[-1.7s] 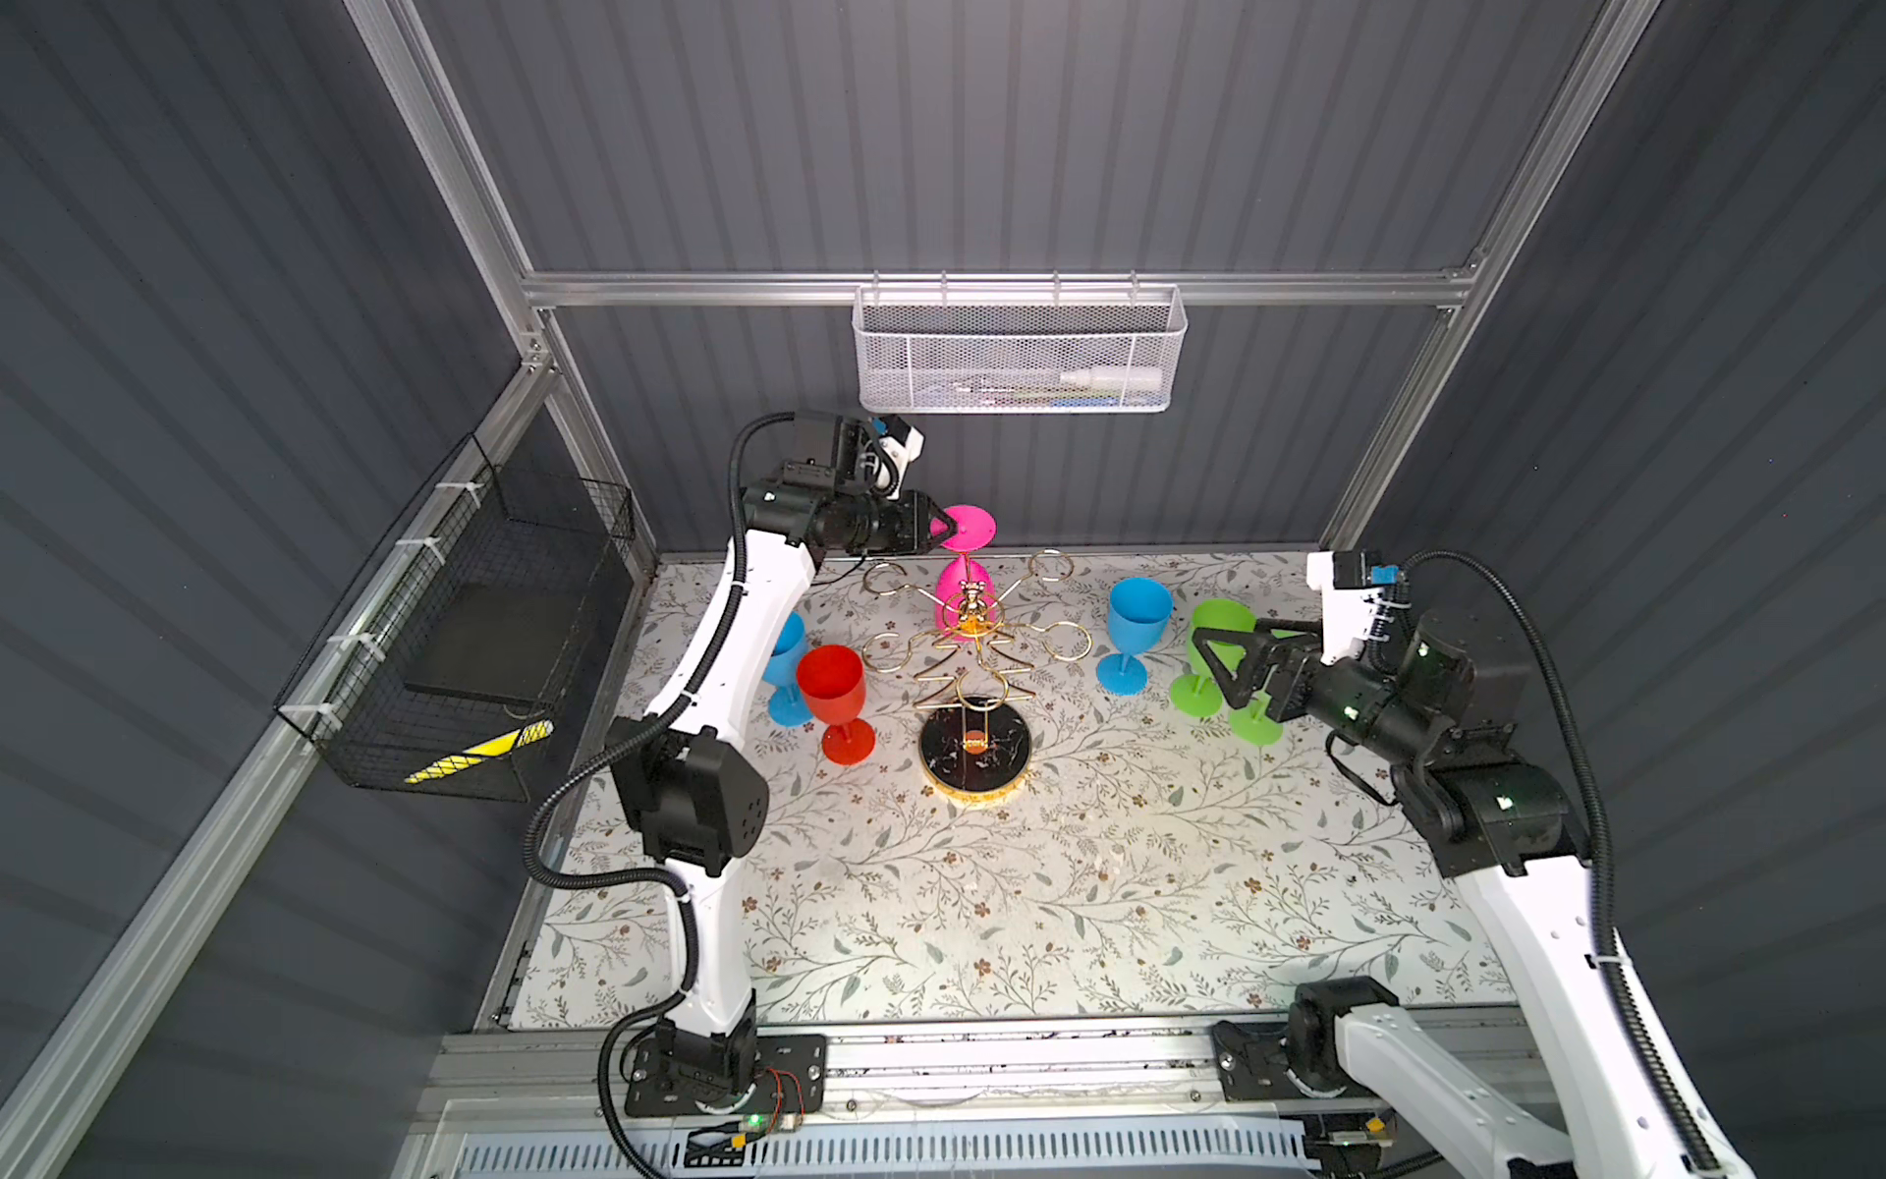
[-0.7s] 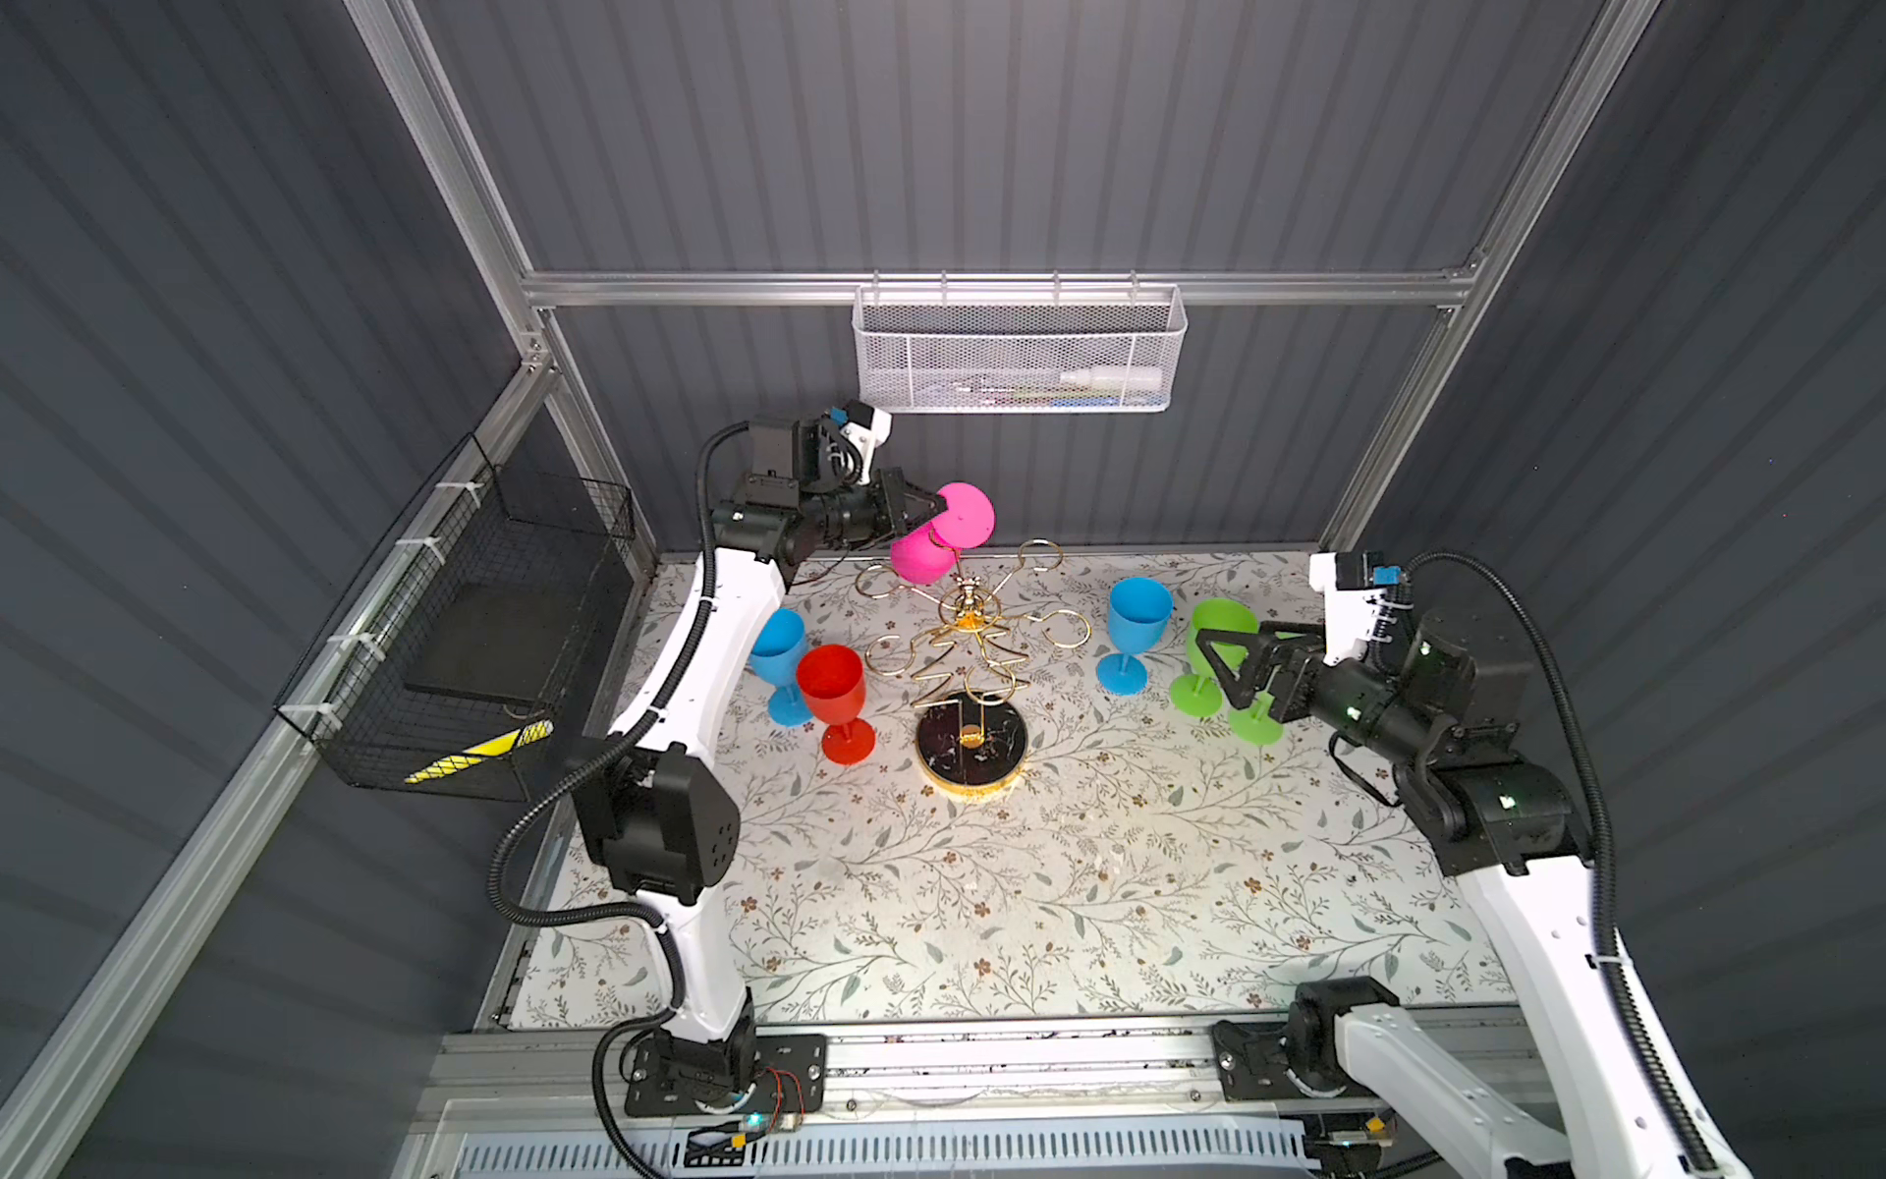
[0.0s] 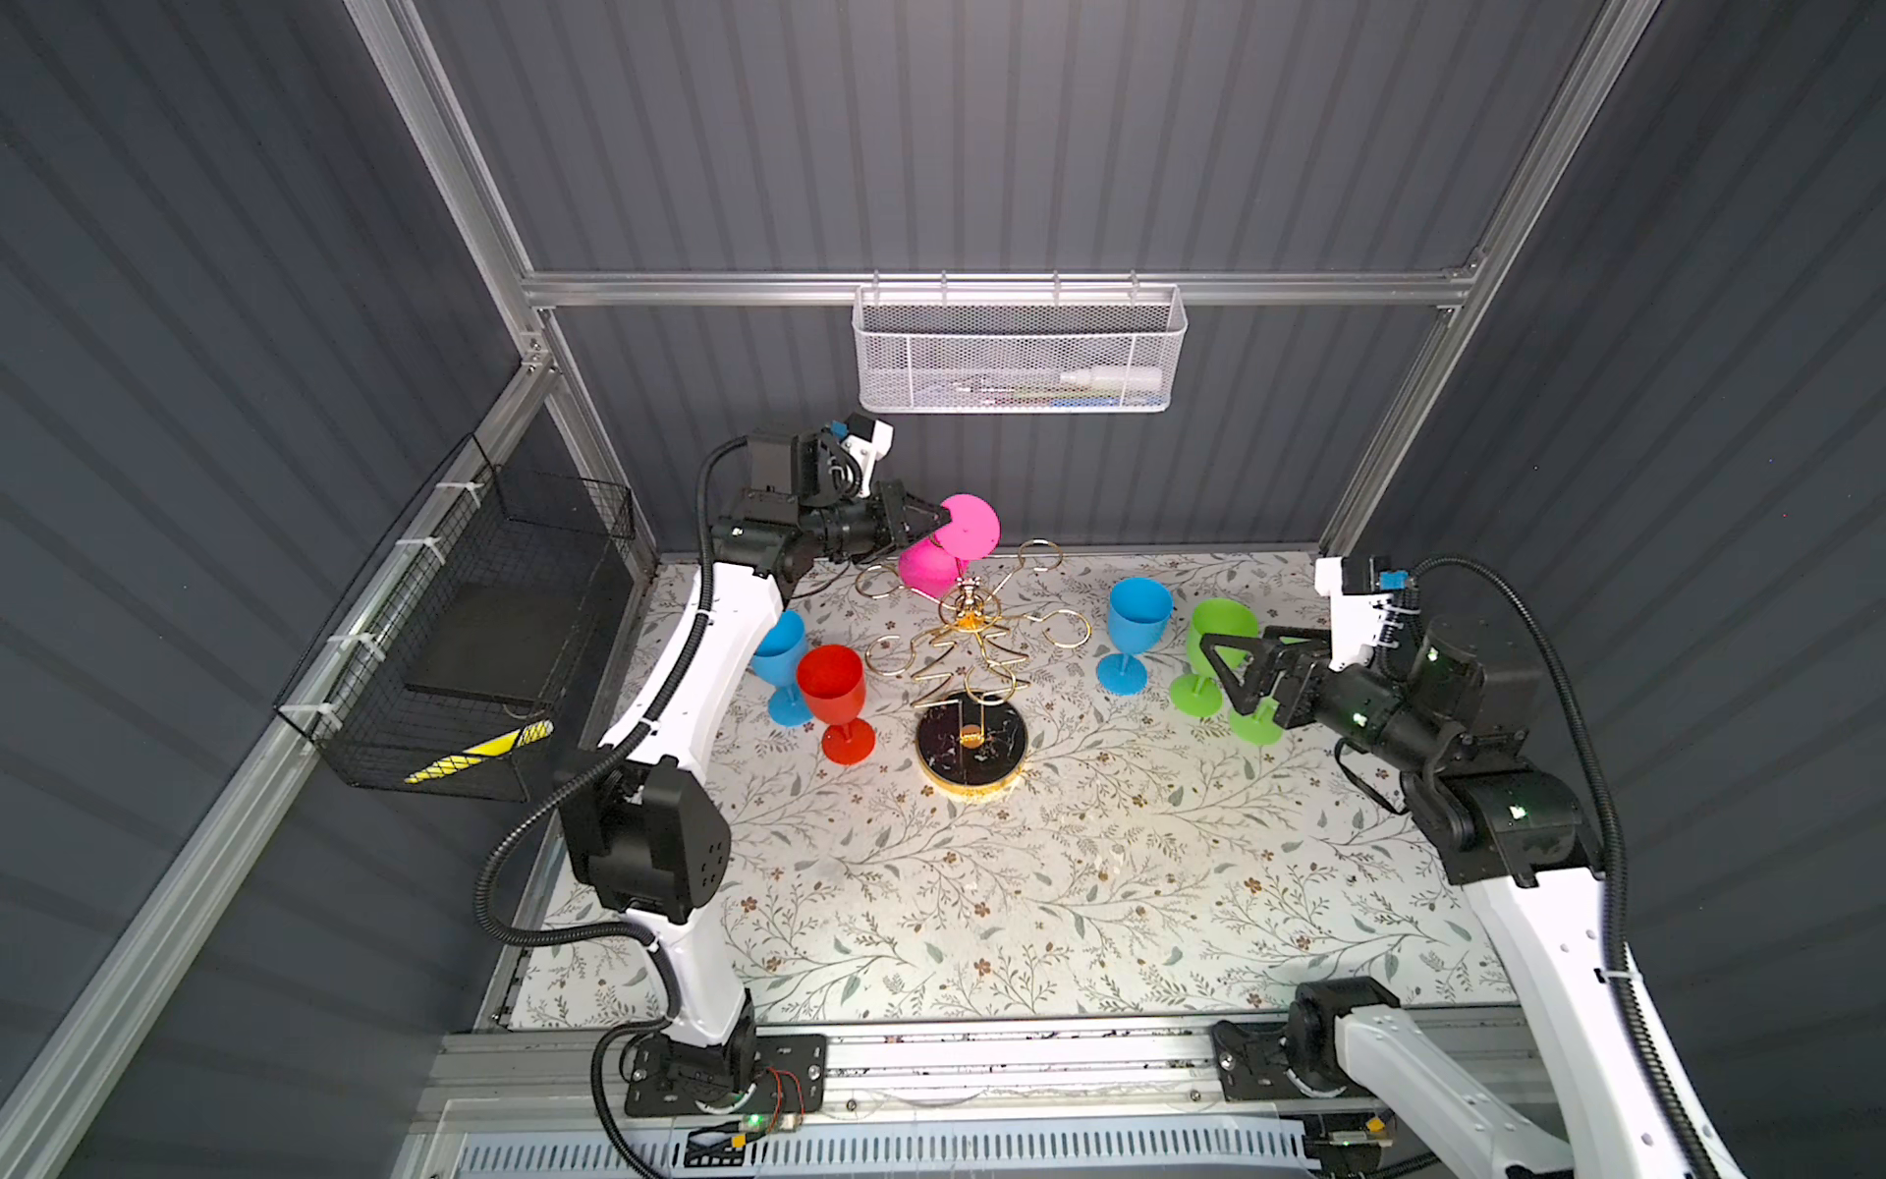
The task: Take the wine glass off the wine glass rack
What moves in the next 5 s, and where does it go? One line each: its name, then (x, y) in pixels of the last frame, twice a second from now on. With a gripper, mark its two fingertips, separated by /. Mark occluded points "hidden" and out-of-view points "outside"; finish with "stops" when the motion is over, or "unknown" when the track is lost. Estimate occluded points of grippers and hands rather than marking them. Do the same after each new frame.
pink wine glass: (946, 548) (950, 552) (978, 552) (999, 521) (1016, 473) (1027, 446) (1034, 479) (1031, 486) (1028, 483) (1070, 507) (1094, 540)
robot's left gripper: (945, 513)/(945, 513) (947, 522)/(948, 522) (973, 522)/(974, 522) (985, 494)/(986, 494) (990, 442)/(991, 442) (981, 416)/(982, 415) (985, 455)/(985, 454) (978, 464)/(978, 464) (976, 463)/(976, 462) (982, 467)/(974, 463) (955, 487)/(978, 523)
robot's right gripper: (1203, 639)/(1263, 629) (1208, 638)/(1269, 629) (1214, 631)/(1277, 622) (1218, 624)/(1283, 612) (1214, 589)/(1282, 560) (1143, 583)/(1204, 523) (1066, 568)/(1122, 485) (1027, 539)/(1082, 459) (1016, 528)/(1063, 463) (1054, 568)/(1101, 514) (1097, 620)/(1141, 578)

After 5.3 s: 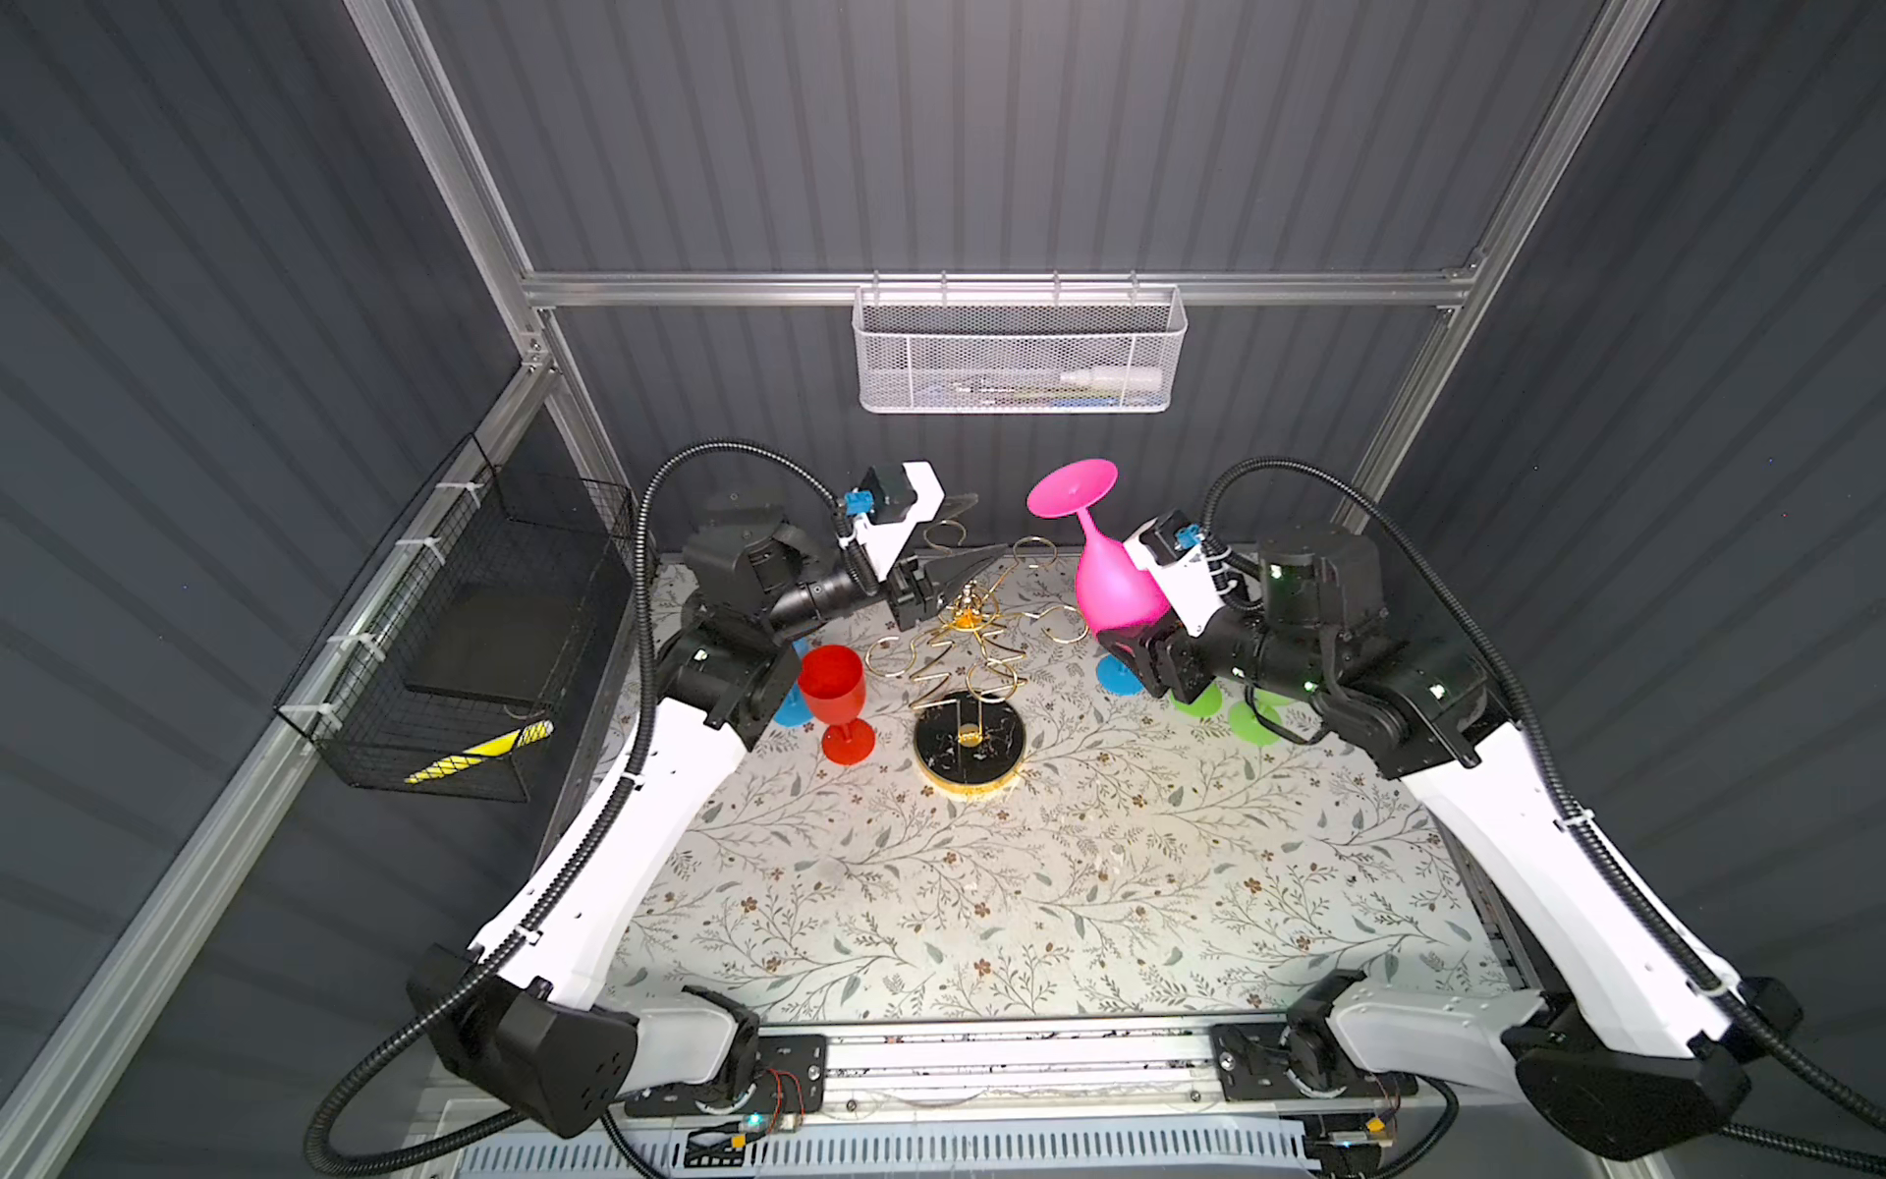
pink wine glass: (1108, 560) (1092, 572) (1076, 585) (1064, 579) (1058, 551) (1059, 551) (1076, 546) (1173, 531) (1244, 633) (1196, 685) (1140, 702)
robot's left gripper: (972, 496)/(999, 544) (1000, 500)/(1023, 548) (1006, 520)/(1007, 520) (966, 492)/(967, 493) (958, 489)/(959, 490) (961, 491)/(962, 492) (961, 491)/(963, 492) (854, 484)/(945, 524) (735, 520)/(842, 530) (664, 542)/(775, 539) (661, 569)/(768, 562)
robot's right gripper: (1098, 631)/(1140, 592) (1071, 658)/(1107, 621) (1058, 670)/(1098, 627) (1092, 683)/(1151, 625) (1146, 652)/(1180, 618) (1118, 596)/(1137, 578) (1118, 572)/(1118, 571) (1236, 551)/(1236, 551) (1327, 666)/(1327, 666) (1229, 690)/(1230, 690) (1175, 692)/(1176, 692)

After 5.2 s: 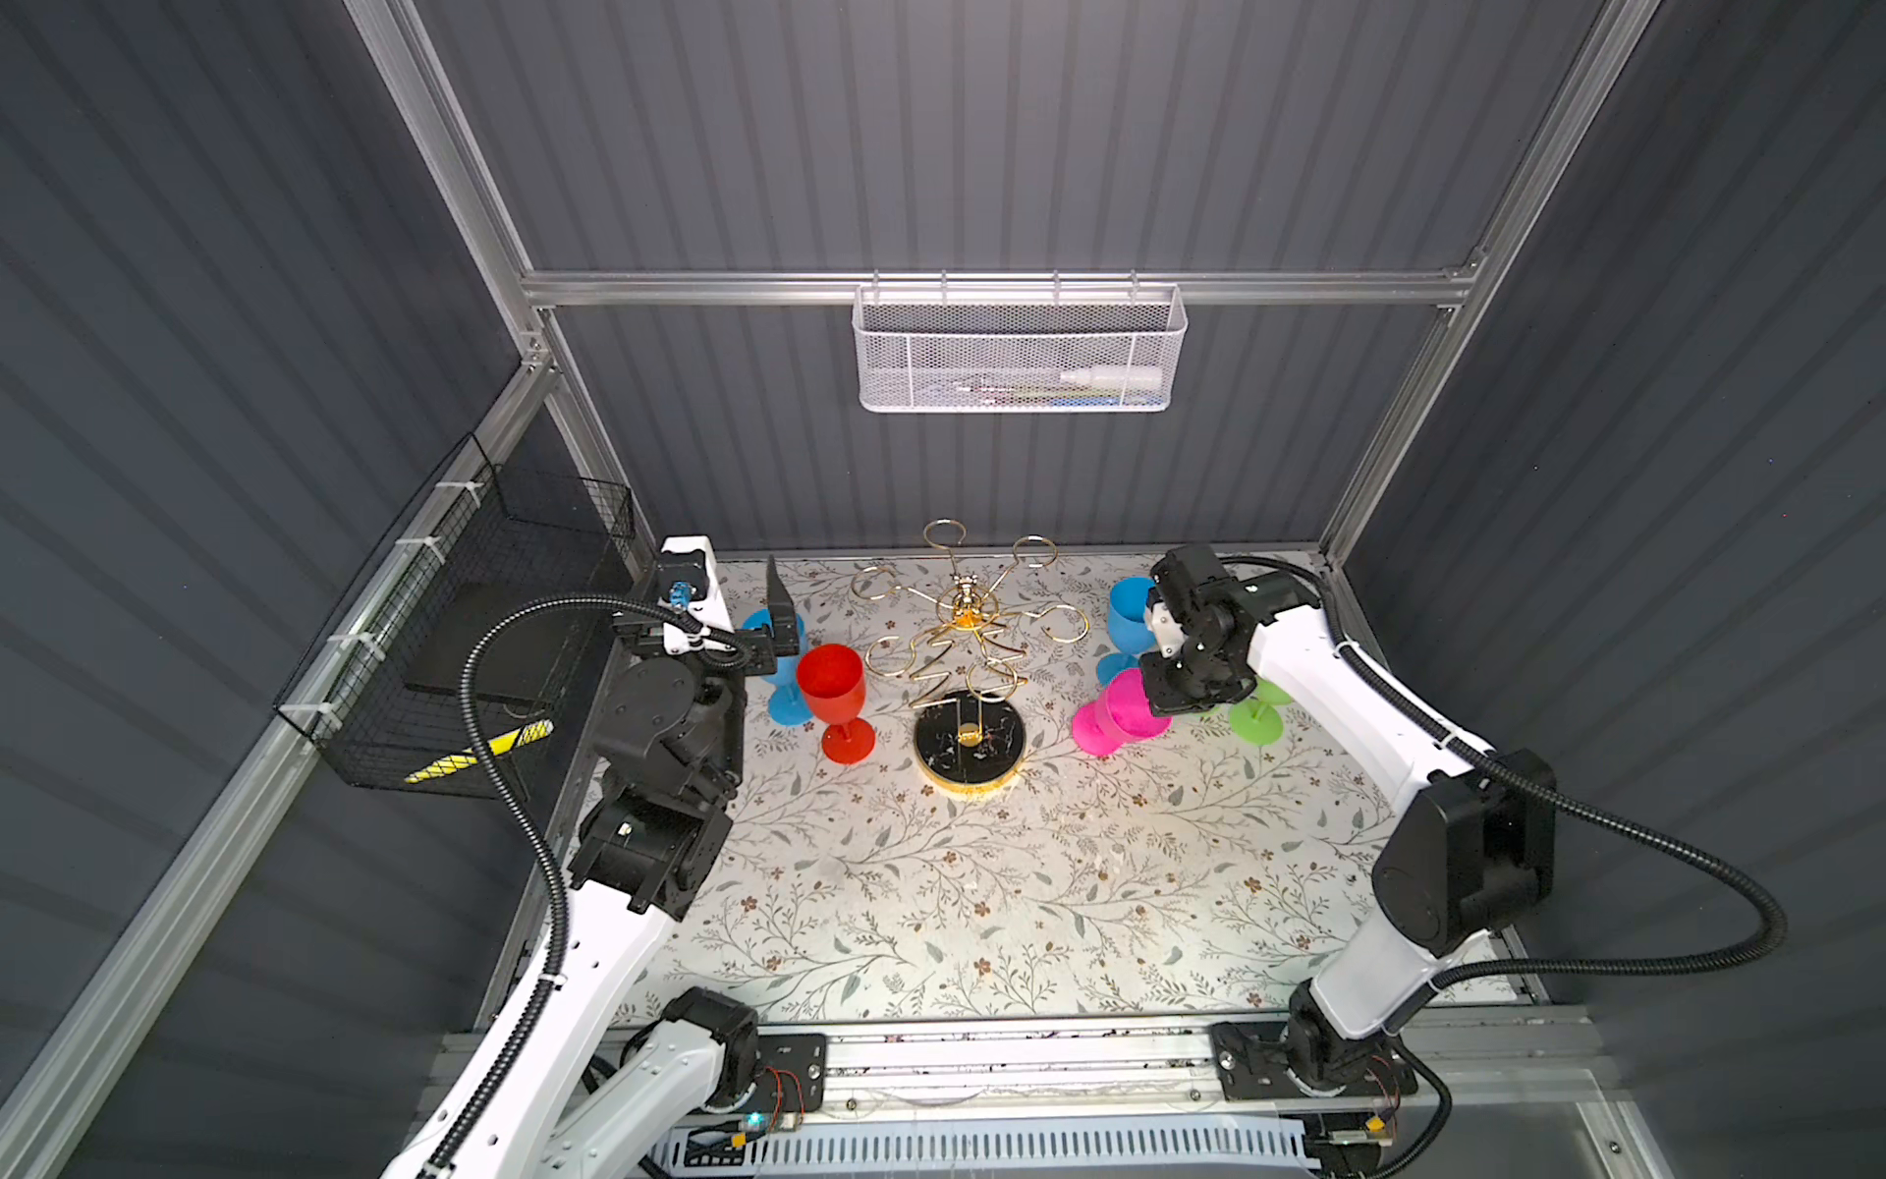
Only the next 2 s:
pink wine glass: (1129, 707) (1094, 680) stops
robot's left gripper: (657, 570)/(764, 562) (660, 584)/(764, 575) (680, 641)/(774, 628) (705, 714)/(787, 701) (712, 756)/(786, 741)
robot's right gripper: (1159, 700)/(1161, 699) (1139, 669)/(1178, 666) (1197, 701)/(1273, 698) (1231, 729)/(1308, 736) (1236, 717)/(1309, 725)

